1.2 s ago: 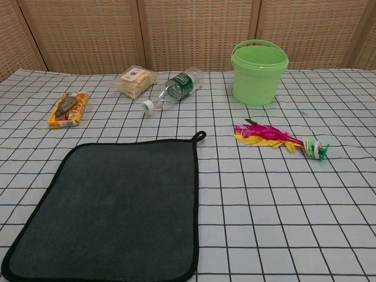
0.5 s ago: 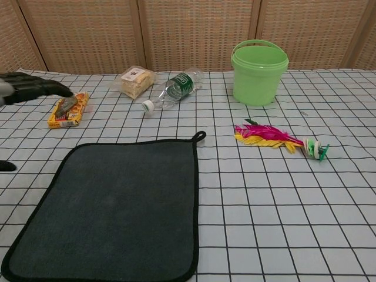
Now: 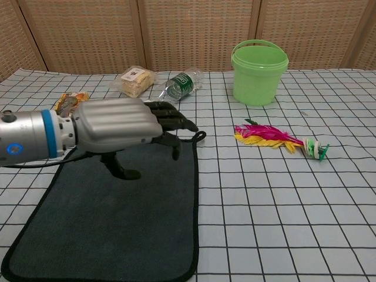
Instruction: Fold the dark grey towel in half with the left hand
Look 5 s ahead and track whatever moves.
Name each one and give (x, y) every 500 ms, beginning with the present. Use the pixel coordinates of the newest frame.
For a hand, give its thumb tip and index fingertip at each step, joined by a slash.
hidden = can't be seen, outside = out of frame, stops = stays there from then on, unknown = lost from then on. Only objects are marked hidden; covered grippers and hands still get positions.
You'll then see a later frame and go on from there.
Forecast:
dark grey towel with yellow underside: (113, 212) (113, 212) (113, 212) (112, 212) (109, 212) (104, 210) (88, 206) (75, 203) (70, 205) (67, 206) (65, 205)
left robot hand: (140, 175)/(176, 159) (169, 197)/(197, 187) (177, 199)/(202, 192) (182, 201)/(199, 195) (176, 197)/(182, 192) (163, 191)/(168, 186) (101, 180)/(109, 175) (49, 189)/(58, 183) (34, 195)/(42, 190) (30, 196)/(38, 191) (28, 194)/(36, 189)

